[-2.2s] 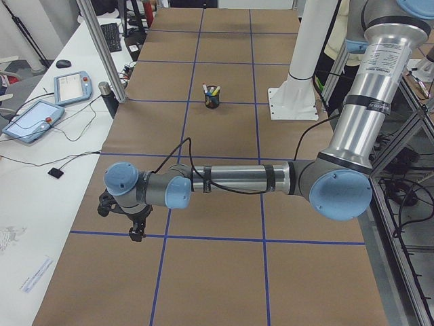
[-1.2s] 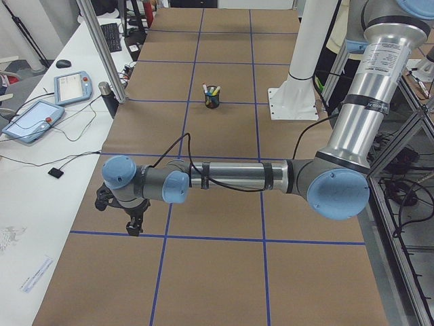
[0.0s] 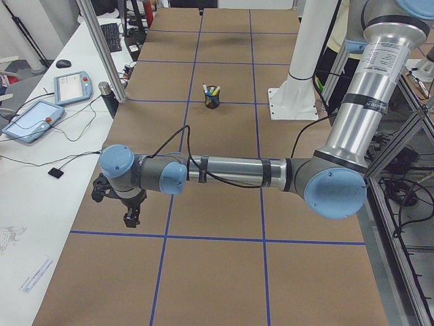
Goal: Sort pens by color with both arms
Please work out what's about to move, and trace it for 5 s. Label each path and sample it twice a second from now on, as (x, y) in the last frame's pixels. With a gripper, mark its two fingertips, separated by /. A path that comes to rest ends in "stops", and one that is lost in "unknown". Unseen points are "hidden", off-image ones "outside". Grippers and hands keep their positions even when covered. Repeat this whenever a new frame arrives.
robot's right gripper: (201, 15)/(200, 11) (201, 25)/(200, 21) (200, 36)/(198, 32) (201, 50)/(199, 45) (202, 59)/(201, 53) (206, 68)/(205, 60) (205, 80)/(205, 71) (203, 89)/(204, 80) (206, 94)/(206, 86) (207, 96)/(207, 89) (207, 97)/(207, 91)

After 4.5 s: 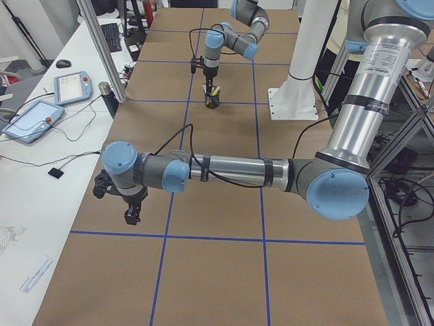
blue pen: (212, 98) (212, 98) (212, 98) (212, 98) (213, 98) (212, 94) (209, 87) (203, 75) (198, 69) (195, 73) (195, 77)
robot's right gripper: (207, 96)/(207, 89) (207, 97)/(207, 91) (207, 97)/(207, 92) (206, 96)/(206, 93) (206, 96)/(206, 94) (205, 95)/(205, 93) (202, 82)/(202, 80) (195, 68)/(195, 66) (187, 60)/(188, 58) (185, 67)/(185, 65) (186, 75)/(186, 73)

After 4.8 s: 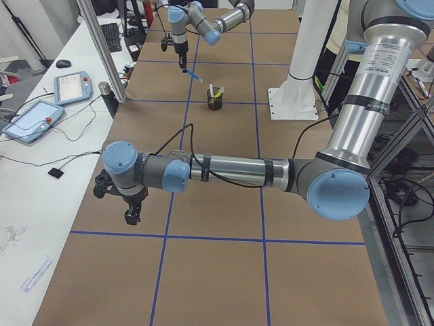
blue pen: (194, 75) (196, 79) (198, 83) (200, 86) (200, 86) (200, 86) (199, 88) stops
robot's left gripper: (138, 220)/(145, 196) (139, 222)/(146, 198) (140, 222)/(147, 199) (140, 222)/(147, 199) (139, 222)/(147, 198) (139, 222)/(147, 198) (139, 221)/(146, 198) (141, 201)/(146, 178) (161, 156)/(162, 138) (175, 118)/(172, 103) (192, 97)/(186, 85)
robot's right gripper: (184, 72)/(185, 70) (188, 78)/(188, 76) (191, 83)/(191, 81) (191, 84)/(192, 82) (191, 84)/(192, 82) (191, 84)/(191, 82) (190, 85)/(192, 79) (190, 84)/(192, 77) (191, 71)/(192, 63) (190, 54)/(191, 47) (193, 39)/(192, 32)

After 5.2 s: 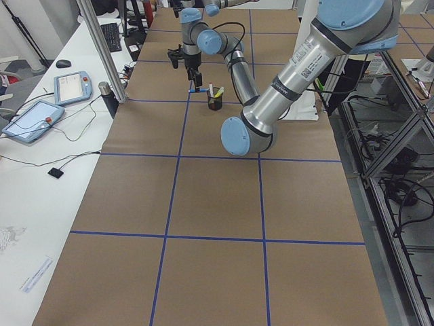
white marker with red cap: (212, 95) (212, 95) (212, 95) (212, 95) (212, 95) (212, 95) (212, 96) (212, 96) (212, 94) (212, 88) (208, 79)
robot's left gripper: (197, 92)/(191, 81) (205, 77)/(197, 69) (204, 78)/(196, 72) (209, 84)/(204, 80) (213, 87)/(208, 84) (214, 88)/(210, 86) (214, 88)/(211, 86) (213, 89)/(211, 87) (213, 88)/(211, 87) (215, 82)/(214, 81) (217, 71)/(216, 70)
robot's right gripper: (195, 36)/(193, 29) (198, 30)/(195, 24) stops

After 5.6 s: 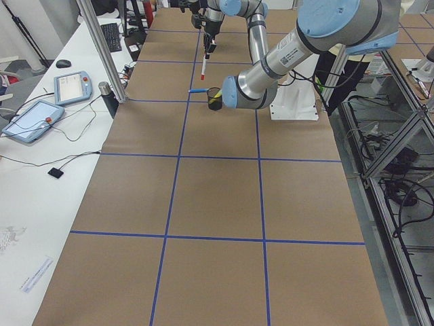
white marker with red cap: (204, 69) (190, 71) (184, 75) (183, 80) (185, 83) (190, 85) (194, 89) (197, 96) (198, 98) stops
robot's left gripper: (207, 60)/(206, 58) (193, 65)/(192, 63) (184, 73)/(183, 70) (185, 78)/(184, 75) (192, 82)/(191, 79) (198, 83)/(197, 81) (198, 84)/(197, 81) (201, 84)/(197, 74) (205, 71)/(201, 60) (210, 68)/(208, 58) (203, 78)/(203, 68)

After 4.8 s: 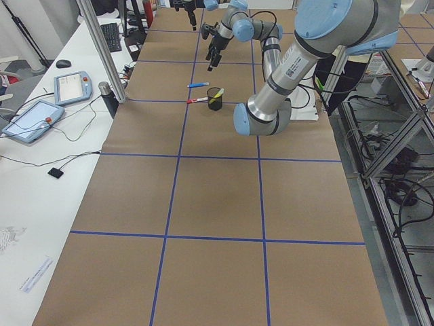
robot's left gripper: (208, 72)/(207, 62) (196, 84)/(198, 74) (182, 103)/(188, 92) (170, 118)/(179, 106) (157, 130)/(168, 117) (149, 138)/(162, 124) stops
robot's right gripper: (195, 31)/(192, 25) (194, 37)/(192, 31) (196, 43)/(196, 37) (200, 51)/(200, 44) (204, 60)/(204, 53) (209, 70)/(210, 62) (216, 78)/(217, 69) (222, 84)/(223, 76) (222, 89)/(223, 81) stops

